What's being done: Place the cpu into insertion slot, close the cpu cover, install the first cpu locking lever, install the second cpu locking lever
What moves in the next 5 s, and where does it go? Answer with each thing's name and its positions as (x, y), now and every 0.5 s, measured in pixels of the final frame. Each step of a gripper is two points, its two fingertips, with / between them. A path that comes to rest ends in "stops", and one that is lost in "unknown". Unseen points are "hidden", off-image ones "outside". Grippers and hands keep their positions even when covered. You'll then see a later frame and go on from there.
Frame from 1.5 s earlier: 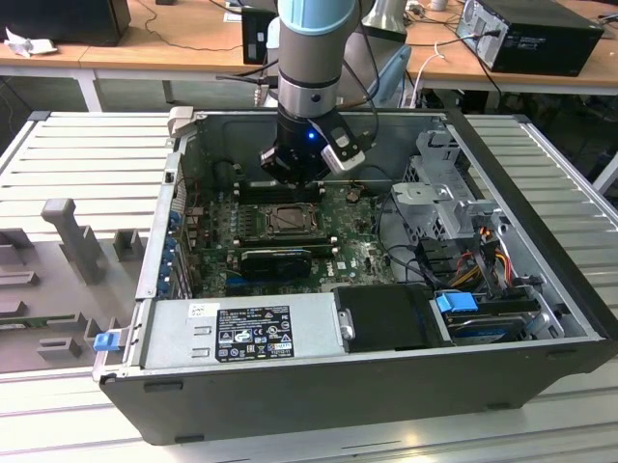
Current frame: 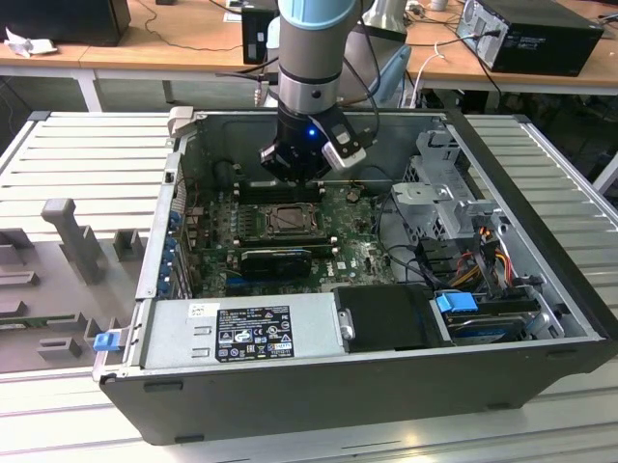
gripper: (298, 197)/(298, 197) (299, 198)/(298, 198) (299, 198)/(298, 198) (299, 198)/(298, 198) (299, 201)/(299, 201) (300, 203)/(299, 203) (300, 204)/(300, 204) (301, 210)/(301, 210) (301, 213)/(301, 213) (302, 216)/(302, 216) (304, 223)/(303, 223)

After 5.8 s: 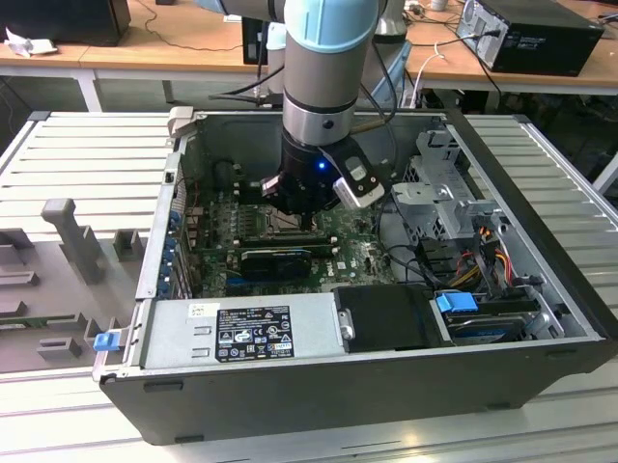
gripper: (305, 229)/(304, 229) (305, 229)/(305, 229) (306, 238)/(306, 238) (304, 238)/(304, 238) (302, 231)/(301, 231) (293, 229)/(292, 229) (290, 222)/(290, 222) (289, 223)/(289, 223) (288, 223)/(287, 223) (283, 225)/(282, 225) (278, 230)/(278, 230)

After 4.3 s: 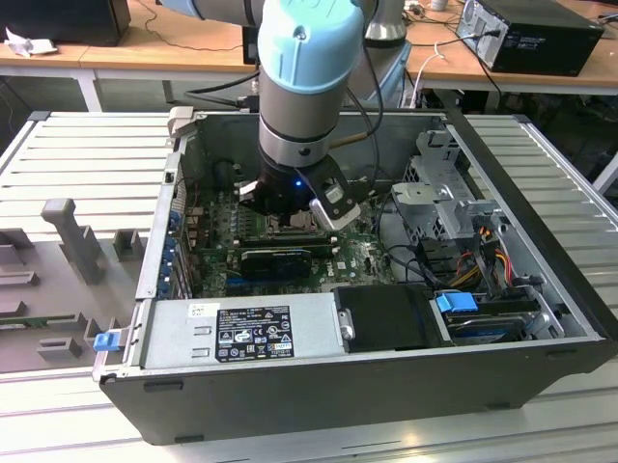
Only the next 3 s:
gripper: (285, 223)/(284, 223) (280, 228)/(280, 228) (275, 233)/(275, 233) (266, 237)/(265, 237) stops

